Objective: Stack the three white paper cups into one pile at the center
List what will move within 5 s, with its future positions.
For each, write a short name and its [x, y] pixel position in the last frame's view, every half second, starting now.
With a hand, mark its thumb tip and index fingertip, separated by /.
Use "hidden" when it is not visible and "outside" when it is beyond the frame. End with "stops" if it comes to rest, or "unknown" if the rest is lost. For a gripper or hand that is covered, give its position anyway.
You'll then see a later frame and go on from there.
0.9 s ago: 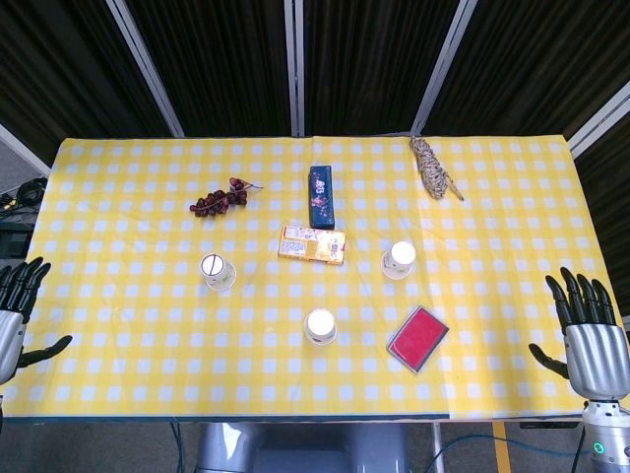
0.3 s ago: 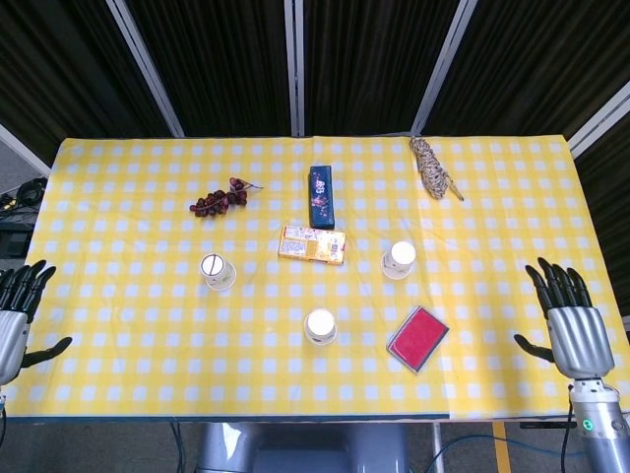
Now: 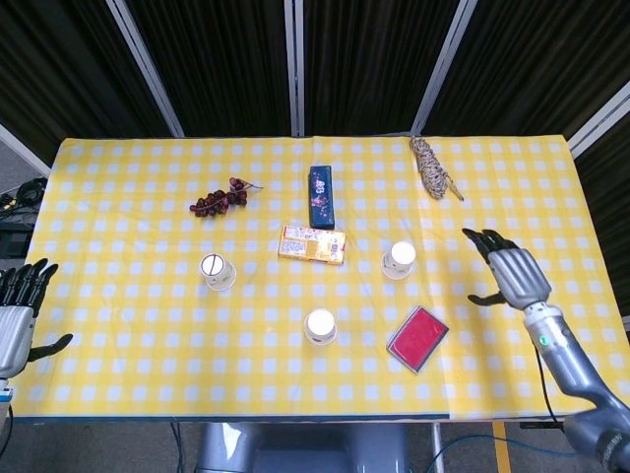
white paper cup: [399, 260] [399, 260] [399, 260] [388, 268] [346, 295] [327, 310] [322, 318] [320, 324] stops
left robot hand: [72, 336]/[57, 265] [73, 335]/[60, 265] [71, 335]/[57, 264] [71, 335]/[58, 264] [73, 336]/[60, 266] [73, 336]/[60, 266] [73, 336]/[60, 265] [74, 333]/[60, 262] [91, 317]/[82, 248] [158, 286]/[169, 225] [208, 283]/[226, 245]
right robot hand: [469, 297]/[463, 230] [415, 274]/[406, 213] [406, 273]/[396, 226] [392, 276]/[382, 242] [356, 305]/[337, 271] [338, 321]/[316, 288] [336, 331]/[307, 292] [355, 342]/[314, 287] [425, 321]/[397, 262] [502, 329]/[501, 261] [508, 336]/[511, 267]

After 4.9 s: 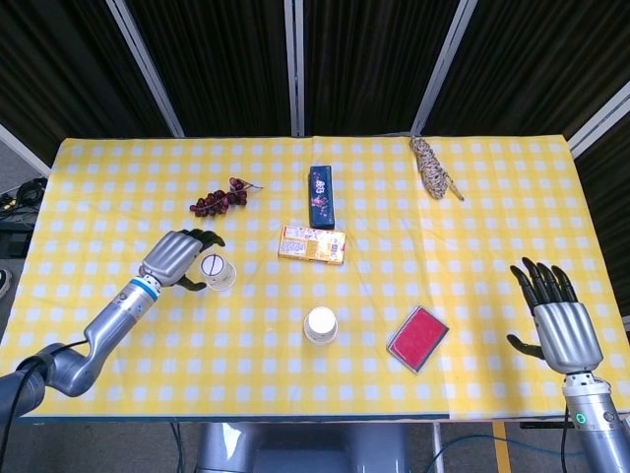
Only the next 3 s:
white paper cup with dark line: [218, 272] [224, 268] [263, 277] [320, 303] [325, 316] [322, 319] [317, 330]
left robot hand: [206, 285]/[224, 244] [215, 278]/[230, 246] [253, 285]/[269, 259] [308, 311]/[328, 286] [315, 324]/[335, 300] [312, 327]/[334, 304] [310, 337]/[333, 315]
right robot hand: [508, 336]/[511, 267] [509, 334]/[514, 265] [512, 331]/[519, 262] [519, 329]/[528, 258] stops

